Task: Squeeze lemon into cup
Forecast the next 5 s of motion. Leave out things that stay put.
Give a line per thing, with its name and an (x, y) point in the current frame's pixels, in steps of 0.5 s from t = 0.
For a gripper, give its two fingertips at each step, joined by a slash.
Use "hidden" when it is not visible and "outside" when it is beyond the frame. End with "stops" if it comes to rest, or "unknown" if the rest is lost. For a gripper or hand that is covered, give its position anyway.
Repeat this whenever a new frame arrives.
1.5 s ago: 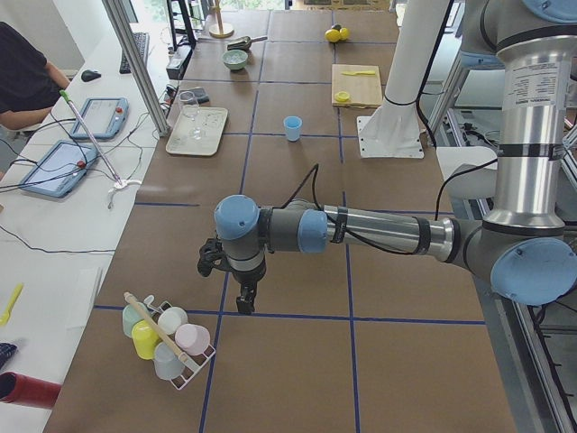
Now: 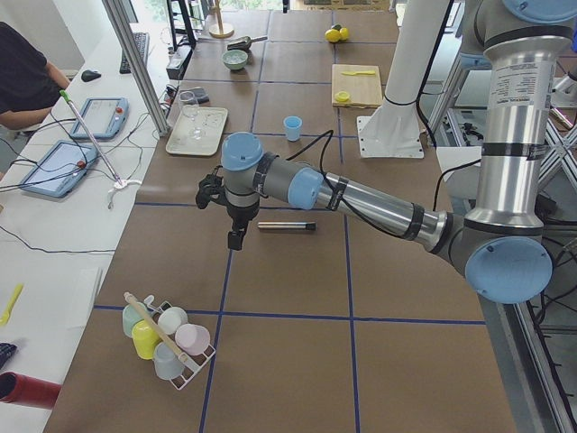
robot's left gripper: (238, 248)/(248, 221) (236, 235)/(248, 210) (236, 229)/(247, 204) (237, 223)/(248, 199) stops
robot's right gripper: (285, 14)/(285, 10) (290, 34)/(292, 28) (308, 63)/(309, 56) (327, 80)/(327, 71) (338, 98)/(337, 87) (340, 102)/(339, 91) (340, 101)/(339, 90) (341, 101)/(339, 90) stops

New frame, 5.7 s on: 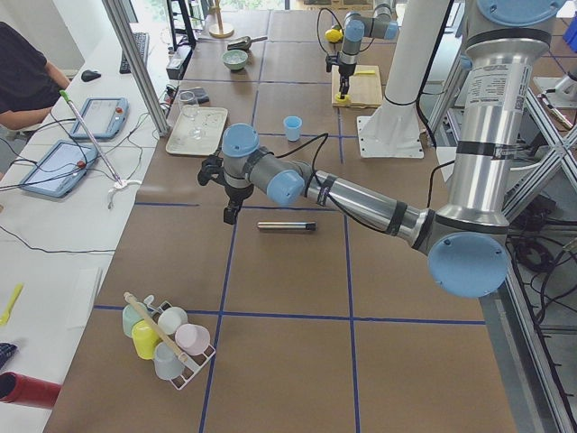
yellow lemon slice: (342, 96) (343, 94) (334, 93) (324, 91) (313, 94) (303, 105) (297, 111) (292, 117) hidden hidden hidden
robot's right gripper: (342, 99)/(341, 93) (340, 97)/(340, 90) (337, 94)/(336, 88) (325, 89)/(326, 84) (308, 97)/(310, 92) (299, 109)/(301, 103) (292, 114)/(294, 108) (288, 120)/(289, 114) (288, 122)/(290, 115) (288, 122)/(290, 114) (289, 117)/(292, 107)

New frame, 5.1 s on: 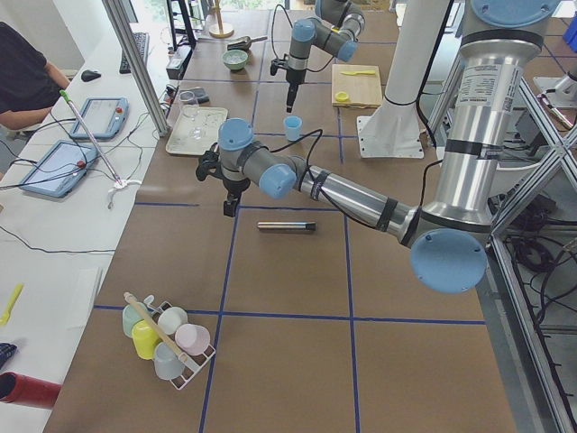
steel muddler with black tip: (287, 226) (287, 226) (287, 226) (287, 226) (287, 226) (287, 226) (287, 226) (287, 226) (283, 223) (268, 212) (250, 187)
robot's left gripper: (233, 215)/(242, 191) (246, 209)/(252, 188) (260, 220)/(265, 199) (276, 226)/(279, 206) (277, 229)/(280, 210) (276, 234)/(279, 215) (275, 236)/(278, 217) (276, 235)/(279, 220) (277, 231)/(278, 225) (266, 221)/(267, 215) (238, 194)/(240, 188)
robot's right gripper: (289, 113)/(292, 102) (280, 87)/(281, 76) (266, 58)/(265, 47) (263, 34)/(261, 25) (262, 29)/(260, 21) stops

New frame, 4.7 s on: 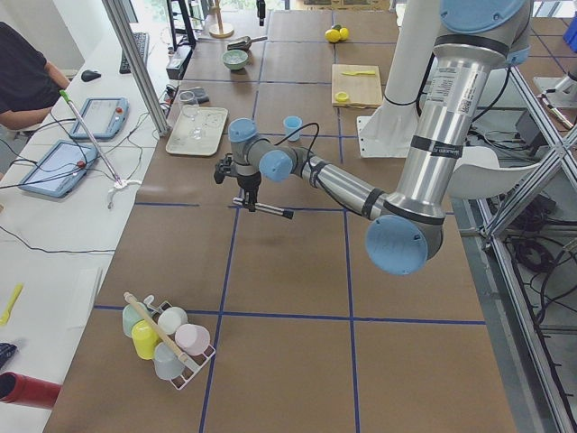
steel muddler with black tip: (262, 207) (241, 173) (236, 142) (239, 114) (242, 89) (245, 77) (255, 73) (267, 79) (279, 85) (286, 90) (286, 93)
robot's left gripper: (254, 212)/(255, 206) (231, 179)/(233, 173) (218, 133)/(221, 128) (228, 105)/(232, 101) (232, 84)/(236, 79) (237, 74)/(241, 69) (247, 70)/(251, 65) (259, 70)/(263, 65) (276, 83)/(279, 79) (279, 87)/(282, 83) (279, 91)/(282, 87)
robot's right gripper: (262, 27)/(260, 19) (264, 27)/(262, 20) (265, 27)/(264, 20) (268, 18)/(267, 11) (278, 5)/outside stops

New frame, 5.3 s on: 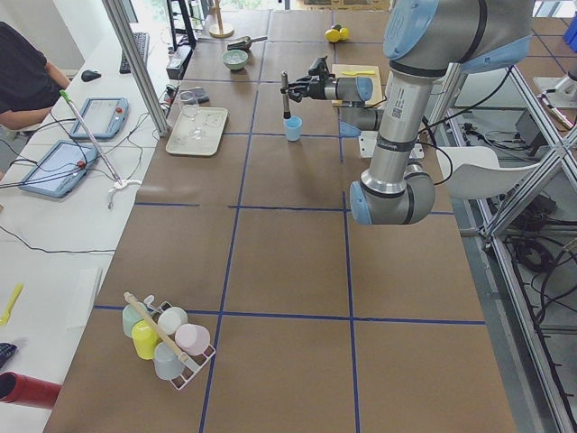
steel muddler with black tip: (286, 95) (289, 100) (292, 106) (294, 109) (294, 111) (293, 103) (288, 86) (281, 75) (272, 80) (263, 85) (263, 99)
robot's left gripper: (281, 91)/(283, 87) (282, 94)/(284, 90) (287, 99)/(290, 95) (288, 105)/(291, 101) (288, 106)/(291, 102) (288, 99)/(291, 95) (287, 78)/(290, 75) (274, 67)/(278, 64) (261, 66)/(266, 63) (255, 74)/(260, 73) (253, 83)/(259, 81)

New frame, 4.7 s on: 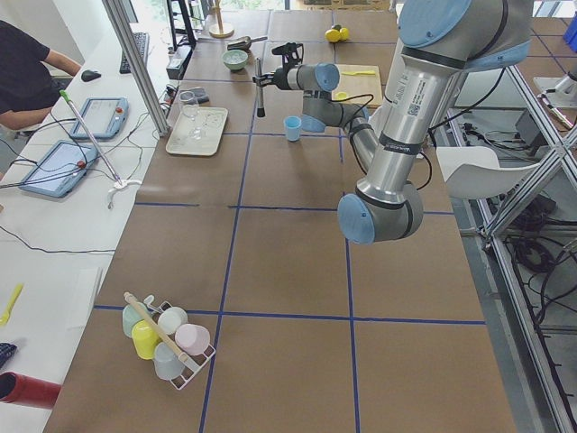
steel muddler with black tip: (260, 88) (265, 106) (271, 124) (277, 143) (276, 168) (275, 193) (274, 216) (273, 231) (273, 242) (273, 245) (274, 247)
robot's left gripper: (254, 80)/(259, 78) (254, 86)/(260, 84) (264, 111)/(269, 107) (267, 141)/(270, 136) (265, 176)/(267, 172) (260, 204)/(262, 200) (264, 219)/(266, 214) (260, 234)/(261, 229) (263, 250)/(265, 245) stops

